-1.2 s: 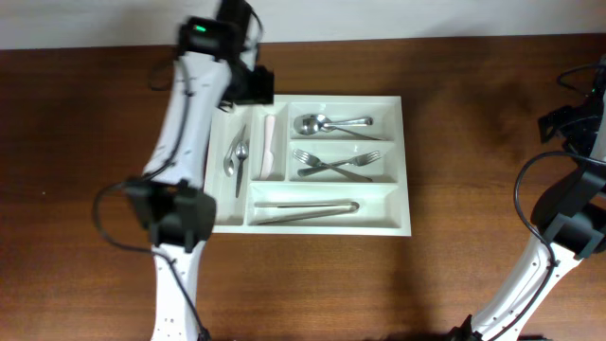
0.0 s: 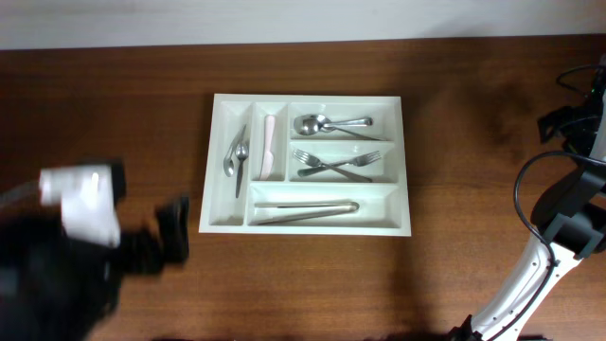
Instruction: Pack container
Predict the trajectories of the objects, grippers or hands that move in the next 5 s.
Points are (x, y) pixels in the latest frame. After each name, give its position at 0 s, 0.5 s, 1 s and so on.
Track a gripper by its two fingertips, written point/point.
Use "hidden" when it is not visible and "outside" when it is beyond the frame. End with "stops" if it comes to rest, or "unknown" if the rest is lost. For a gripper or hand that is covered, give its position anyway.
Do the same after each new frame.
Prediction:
robot's left gripper: (120, 189)/(186, 187) (141, 250)/(203, 257) (170, 201)/(222, 225) (166, 210)/(218, 226) (172, 210)/(222, 226) stops
robot's right gripper: (545, 143)/(574, 177) (545, 143)/(574, 177) (545, 143)/(574, 177) (545, 143)/(574, 177) (545, 143)/(574, 177) (545, 143)/(574, 177) (545, 143)/(573, 177) (563, 85)/(588, 127) (544, 62)/(574, 106) (513, 161)/(551, 181) (488, 182)/(536, 193)

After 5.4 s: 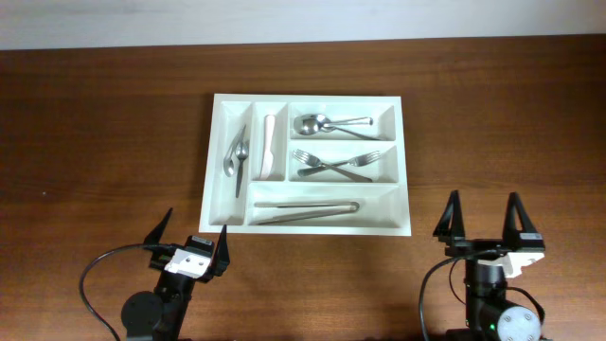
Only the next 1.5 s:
robot's right gripper: (456, 192)/(511, 193) (432, 206)/(481, 208) stops

